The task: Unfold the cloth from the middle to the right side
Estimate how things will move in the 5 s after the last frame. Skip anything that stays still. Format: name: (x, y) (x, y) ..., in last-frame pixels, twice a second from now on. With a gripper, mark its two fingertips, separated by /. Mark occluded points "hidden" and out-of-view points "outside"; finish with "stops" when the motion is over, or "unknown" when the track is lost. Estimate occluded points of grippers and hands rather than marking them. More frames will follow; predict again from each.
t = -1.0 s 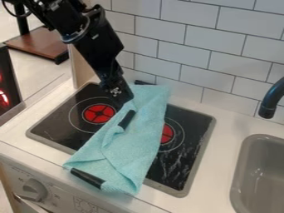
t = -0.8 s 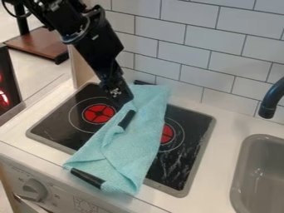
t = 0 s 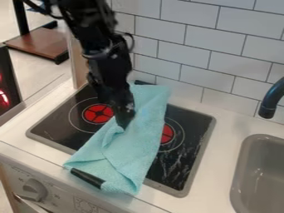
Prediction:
light blue cloth with black tape tabs: (127, 140) (127, 140) (127, 140) (126, 140) (126, 140) (128, 135) (134, 136) (142, 139) (145, 142) (145, 142) (147, 142)
black robot gripper: (124, 128)/(104, 102) (125, 130)/(104, 110) (125, 135)/(102, 117) (116, 132)/(108, 124) (115, 130)/(112, 127) (125, 104)/(121, 102) (165, 107)/(161, 104) (204, 128)/(200, 125) (213, 150)/(209, 146) (217, 153)/(205, 139) (226, 153)/(204, 127)

